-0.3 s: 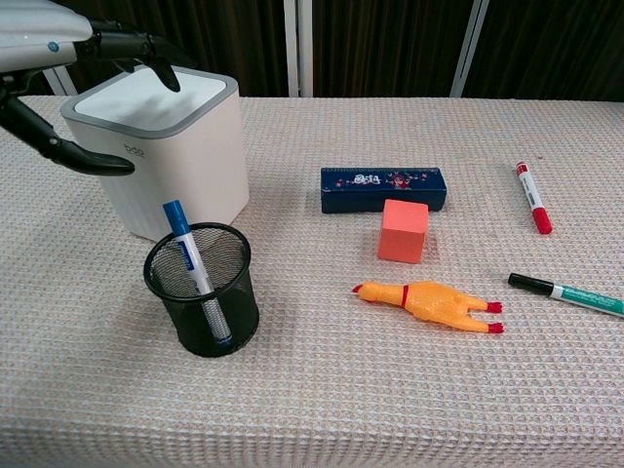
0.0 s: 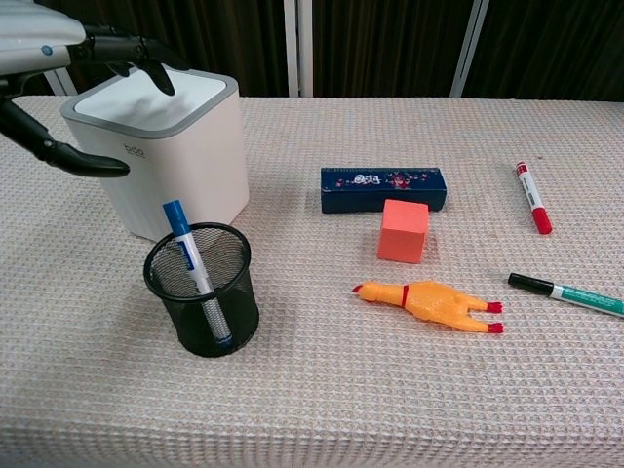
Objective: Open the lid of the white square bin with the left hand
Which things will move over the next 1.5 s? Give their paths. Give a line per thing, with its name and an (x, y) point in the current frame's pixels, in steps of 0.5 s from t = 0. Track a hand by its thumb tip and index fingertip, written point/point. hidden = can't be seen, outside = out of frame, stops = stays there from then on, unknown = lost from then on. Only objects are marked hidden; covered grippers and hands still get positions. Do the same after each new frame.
white square bin lid: (150, 98) (150, 99) (151, 100) (171, 68)
black and white five-fingered robot hand: (128, 170)/(188, 67) (120, 170)/(178, 71) (117, 172)/(172, 77) outside

